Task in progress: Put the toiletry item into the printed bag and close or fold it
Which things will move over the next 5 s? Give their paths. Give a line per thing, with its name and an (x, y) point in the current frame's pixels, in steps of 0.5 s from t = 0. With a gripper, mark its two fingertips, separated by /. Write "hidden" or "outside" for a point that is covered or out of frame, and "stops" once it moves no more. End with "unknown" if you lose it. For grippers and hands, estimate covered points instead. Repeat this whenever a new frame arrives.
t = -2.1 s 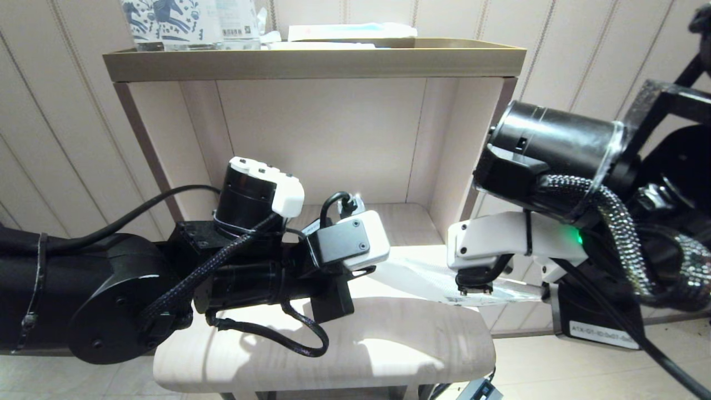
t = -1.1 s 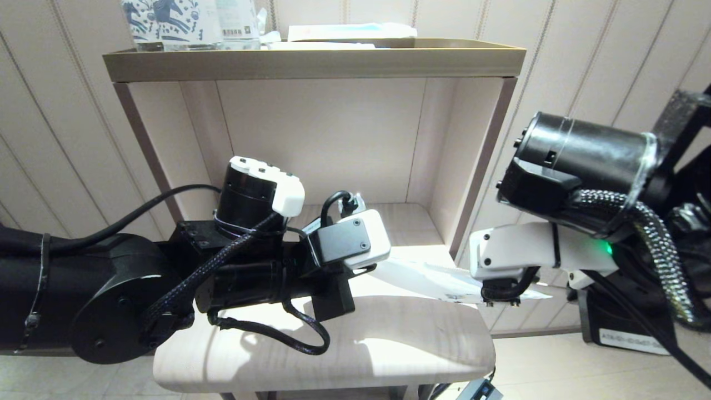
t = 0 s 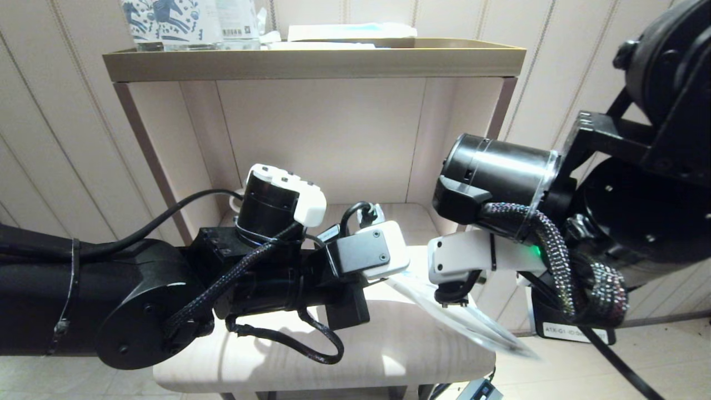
white bag with blue print: (450, 308) (451, 302) (447, 293) (425, 278) (419, 274) (416, 272) (410, 268) (405, 264) (402, 261) stops
robot's left gripper: (390, 271)/(391, 273) (393, 271)/(393, 273) (390, 272)/(391, 273) (365, 272)/(366, 273) (366, 275)/(367, 276) (370, 270)/(371, 271) (362, 268)/(363, 269) (357, 266)/(358, 267) (354, 264)/(354, 265) stops
robot's right gripper: (534, 299)/(532, 286) (550, 284)/(550, 281) (620, 283)/(620, 280) (605, 286)/(605, 283) (510, 258)/(511, 256) (439, 244)/(440, 243) (418, 245)/(419, 244) (432, 242)/(439, 234) (443, 240)/(444, 238) stops

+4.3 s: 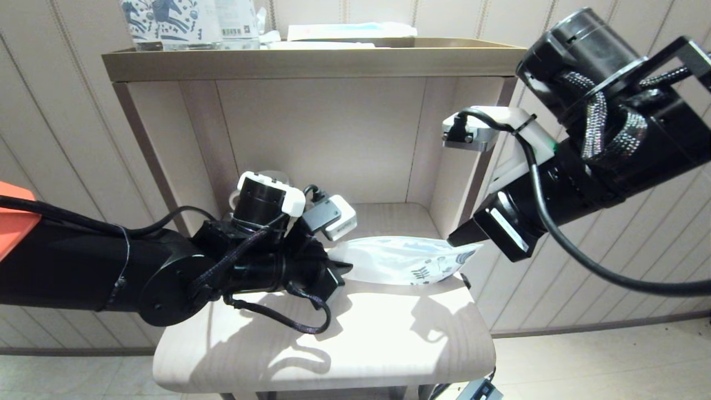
robot's right gripper: (451, 243)/(452, 242) (446, 238)/(448, 236) (449, 242)/(450, 241) (450, 242)/(451, 240) (441, 248)/(455, 229) (439, 264)/(466, 225) (482, 305)/(505, 251) (473, 294)/(493, 247) (460, 309)/(472, 260) (447, 304)/(460, 259) (444, 307)/(458, 262)

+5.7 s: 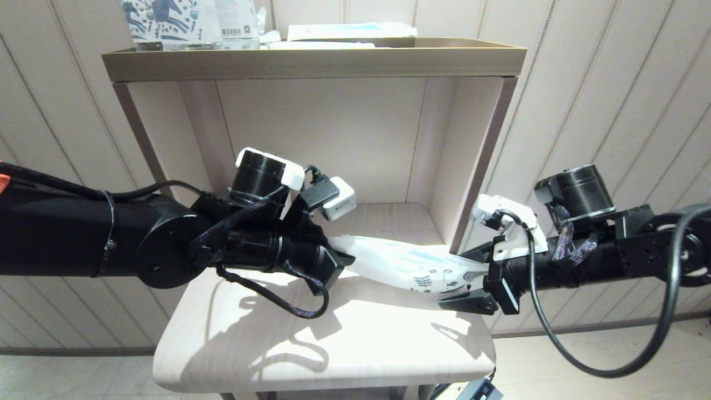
white bag with blue print: (407, 266) (406, 266) (404, 264) (403, 263) (402, 262) (399, 259) (397, 257) (394, 264) (391, 271) (379, 275) (368, 276)
robot's left gripper: (354, 256)/(355, 257) (354, 256)/(355, 257) (355, 256)/(355, 257) (355, 257)/(356, 258) (358, 258)/(359, 259) (351, 246)/(370, 268) (339, 238)/(365, 275) (304, 224)/(326, 265) (308, 215)/(325, 258) (315, 221)/(322, 269) (324, 228)/(328, 282)
robot's right gripper: (438, 305)/(452, 262) (434, 303)/(448, 261) (440, 303)/(456, 262) (441, 287)/(448, 267) (442, 279)/(442, 278) (441, 278)/(442, 277) (442, 279)/(443, 277) (454, 281)/(454, 280) (448, 296)/(448, 295) (440, 298)/(440, 296) (427, 299)/(427, 297)

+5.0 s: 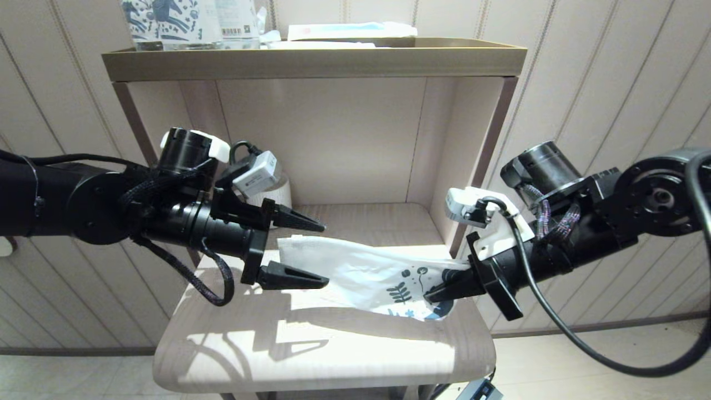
white bag with blue print: (368, 276) (366, 272) (365, 272) (365, 272) (364, 273) (364, 276) (364, 277) (368, 284) (386, 295) (404, 305) (411, 308)
robot's left gripper: (324, 228)/(328, 282) (323, 234)/(325, 291) (324, 234)/(326, 283) (326, 258)/(326, 261) (328, 263)/(328, 264) (328, 264)/(328, 265) (327, 263)/(327, 264) (327, 267)/(327, 268) (340, 274)/(340, 276) (357, 277)/(357, 279) (367, 284)/(367, 286)
robot's right gripper: (427, 299)/(427, 297) (423, 296)/(423, 294) (421, 296)/(421, 294) (420, 294)/(420, 292) (420, 294)/(420, 292) (418, 295)/(418, 293) (416, 299)/(417, 287) (414, 306)/(416, 267) (389, 285)/(394, 232) (349, 277)/(361, 222) (333, 270)/(348, 210)

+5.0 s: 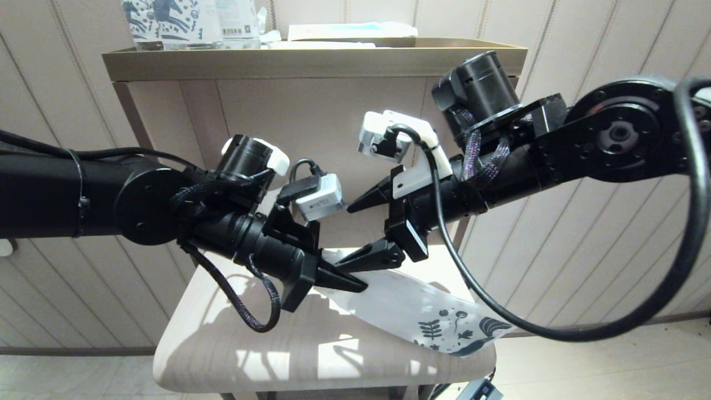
robot's right gripper: (333, 270)/(348, 210) (328, 271)/(344, 210) (329, 275)/(343, 216) (341, 256)/(343, 246) (344, 255)/(344, 253) (351, 263)/(352, 258) (347, 263)/(348, 261) (338, 256)/(338, 254) (336, 265)/(337, 259) (332, 288)/(341, 242) (330, 298)/(341, 238)

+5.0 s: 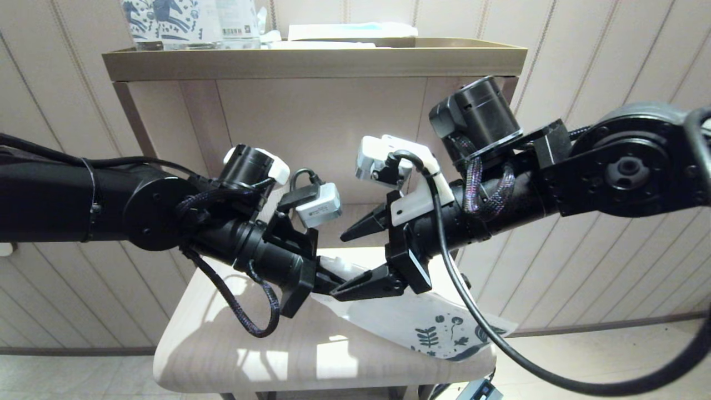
robot's right gripper: (330, 298)/(341, 238) (328, 304)/(340, 239) (330, 299)/(339, 246) (336, 272)/(337, 268) (338, 275)/(338, 271) (356, 274)/(357, 270) (391, 292)/(391, 288) (439, 301)/(439, 297) (490, 323)/(489, 319) (506, 336)/(506, 331) (502, 329)/(502, 324)

